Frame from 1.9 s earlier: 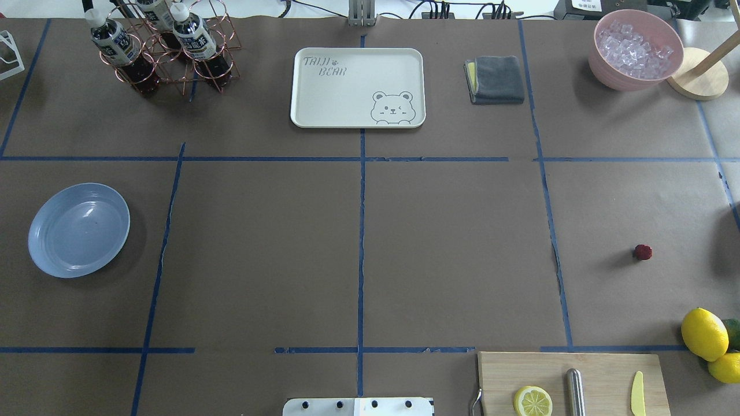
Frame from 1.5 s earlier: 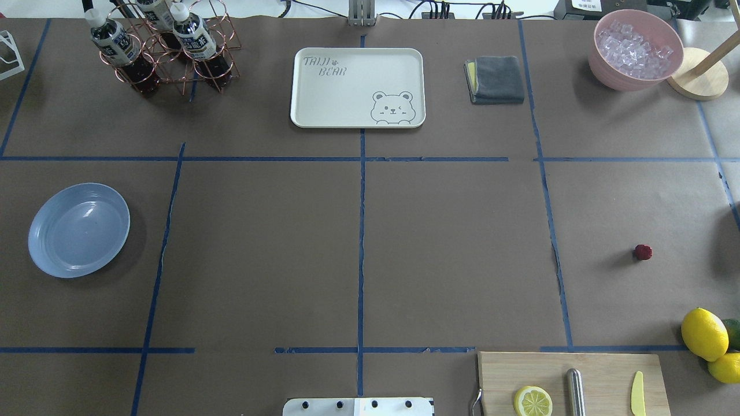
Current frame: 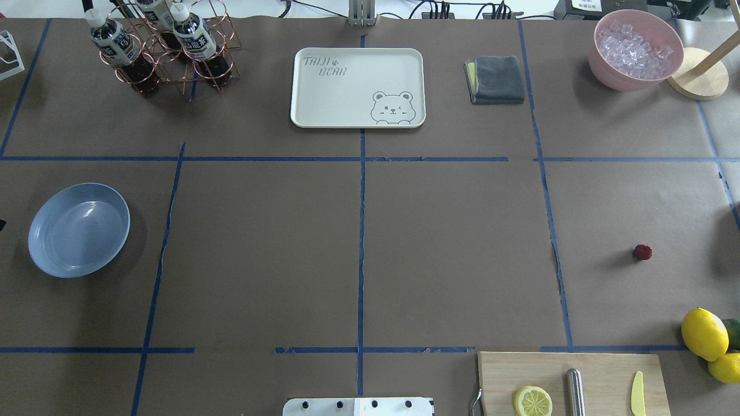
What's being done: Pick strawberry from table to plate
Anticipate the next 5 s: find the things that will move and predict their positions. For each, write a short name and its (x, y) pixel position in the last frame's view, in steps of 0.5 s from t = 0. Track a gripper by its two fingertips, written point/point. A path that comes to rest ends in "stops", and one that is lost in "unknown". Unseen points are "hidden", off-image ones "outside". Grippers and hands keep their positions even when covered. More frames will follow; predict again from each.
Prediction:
blue plate: (79, 230) (79, 230) (74, 233) (82, 236) (121, 220) (183, 202) (273, 214) (362, 225) (366, 229) stops
robot's left gripper: outside/(13, 228) (9, 223)/(39, 231) (22, 226)/(47, 233) (43, 232)/(45, 233) (83, 209)/(85, 209) (189, 206)/(191, 206) (300, 235)/(302, 234) (319, 235)/(320, 234) (319, 239)/(322, 239) (312, 240)/(335, 235) (305, 235)/(331, 228)
robot's right gripper: outside outside outside outside outside outside outside outside (739, 207)/outside (685, 220)/(718, 215) (635, 244)/(673, 240)

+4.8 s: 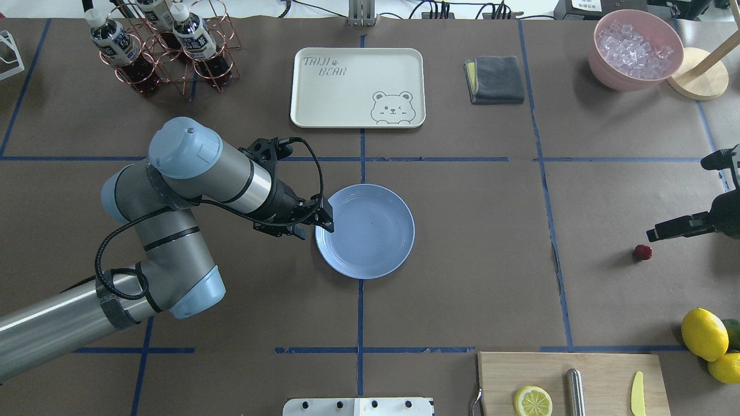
red strawberry: (642, 252) (642, 252) (642, 252) (642, 252) (641, 252) (638, 251) (627, 247) (545, 235) (425, 231) (375, 225) (364, 231)
robot's left gripper: (307, 235)/(332, 229) (295, 235)/(324, 228) (281, 235)/(320, 225) (281, 233)/(319, 223) (280, 233)/(318, 223) (280, 233)/(318, 222) (281, 231)/(319, 221) (280, 229)/(318, 219) (272, 226)/(310, 215) (248, 229)/(286, 217) (247, 227)/(285, 216)
robot's right gripper: (649, 238)/(686, 233) (627, 253)/(666, 250) (625, 256)/(664, 254) (620, 257)/(657, 254) (620, 256)/(645, 254) (621, 254)/(636, 253) (615, 251)/(629, 249) (535, 233)/(549, 236) (411, 231)/(425, 235) (355, 216)/(369, 222) (353, 229)/(367, 234)

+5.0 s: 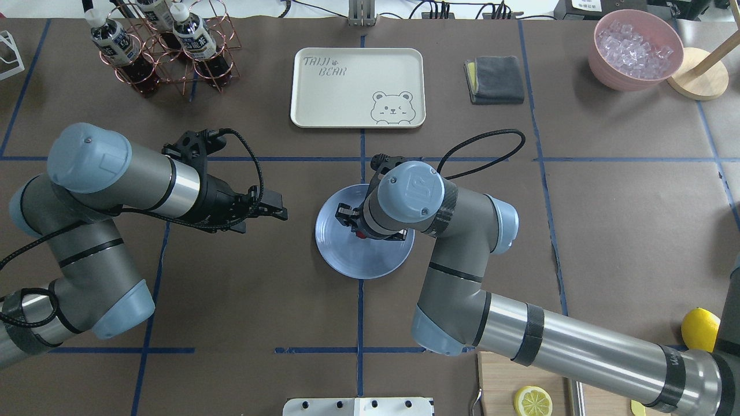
robot's left gripper: (247, 227)/(285, 216) (247, 226)/(285, 214) (246, 223)/(284, 212) (246, 224)/(284, 212) (246, 224)/(284, 212) (236, 227)/(273, 215) (183, 218)/(221, 215) (62, 189)/(99, 199) outside outside outside
robot's right gripper: (353, 229)/(367, 234) (354, 230)/(368, 235) (356, 229)/(370, 233) (357, 228)/(372, 234) (350, 223)/(385, 236) (362, 218)/(405, 233) (475, 200)/(521, 213) (634, 179)/(679, 179) outside outside outside

